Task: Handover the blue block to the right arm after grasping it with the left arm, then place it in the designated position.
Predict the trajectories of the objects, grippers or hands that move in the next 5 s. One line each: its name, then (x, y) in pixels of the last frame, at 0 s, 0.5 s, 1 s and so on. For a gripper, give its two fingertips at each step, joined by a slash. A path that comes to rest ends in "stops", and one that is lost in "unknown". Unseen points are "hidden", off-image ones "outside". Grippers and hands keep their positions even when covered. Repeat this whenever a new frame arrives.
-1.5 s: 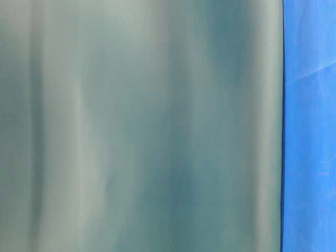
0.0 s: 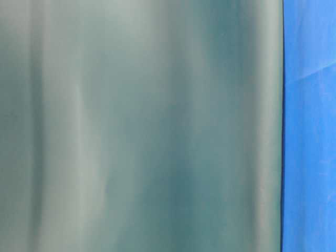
left gripper: outside outside outside (161, 73)/(169, 83) (228, 83)/(230, 89) (267, 89)/(265, 92) (265, 87)/(264, 91) (287, 91)/(283, 93) (314, 95)/(307, 97) outside outside

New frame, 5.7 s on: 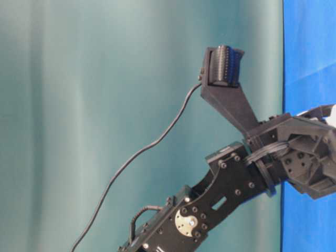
blue block: hidden (307, 107) (187, 120) (171, 122) (170, 121) (167, 118) (135, 132) (116, 144) (114, 146) stops
left gripper: outside (333, 104)/(327, 106) (211, 116)/(208, 119) (195, 117)/(193, 120) (194, 115)/(192, 119) (191, 112)/(189, 116) (150, 119)/(156, 122) (126, 128)/(137, 130) (123, 129)/(135, 130) (121, 129)/(133, 130) (120, 128)/(133, 129)

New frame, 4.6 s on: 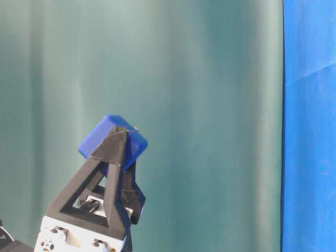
blue block: (113, 145) (111, 145) (111, 145) (111, 145) (111, 145) (111, 145) (109, 145) stops
right gripper: outside outside outside outside outside outside outside (75, 164)/(142, 149) (78, 165)/(142, 149) (81, 165)/(143, 149) (82, 165)/(143, 149)

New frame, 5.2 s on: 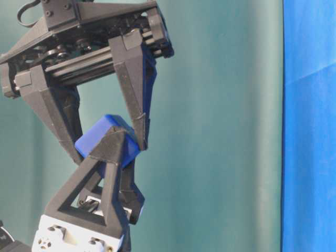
blue block: (108, 145) (108, 144) (97, 95) (93, 66) (89, 37) (88, 19) (92, 16) (95, 14) (106, 10) (123, 6) (140, 2)
left gripper: (119, 128)/(130, 129) (113, 129)/(129, 128) stops
right gripper: (82, 165)/(143, 149) (83, 164)/(143, 148) (75, 116)/(130, 99) (72, 88)/(122, 67) (70, 60)/(113, 35) (72, 41)/(105, 15) (81, 34)/(98, 14) (91, 28)/(90, 12) outside outside outside

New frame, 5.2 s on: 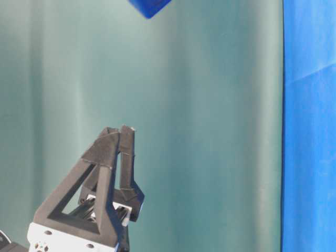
blue block: (147, 0) (152, 0) (156, 0) (203, 22) (295, 75) (335, 105) hidden hidden hidden hidden hidden
right gripper: outside outside outside outside (290, 91)/(306, 83) (335, 122)/(335, 115) outside outside outside (274, 109)/(298, 105) (218, 83)/(233, 80)

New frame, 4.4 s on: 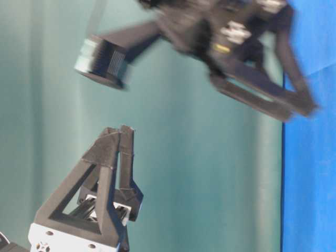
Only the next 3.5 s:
left gripper: (113, 129)/(128, 128) (109, 128)/(125, 126) (106, 127)/(122, 125) (103, 125)/(120, 124) stops
right gripper: (288, 115)/(313, 110) (231, 89)/(248, 86) (175, 63)/(183, 61) (129, 43)/(131, 42) (129, 44)/(130, 43) stops

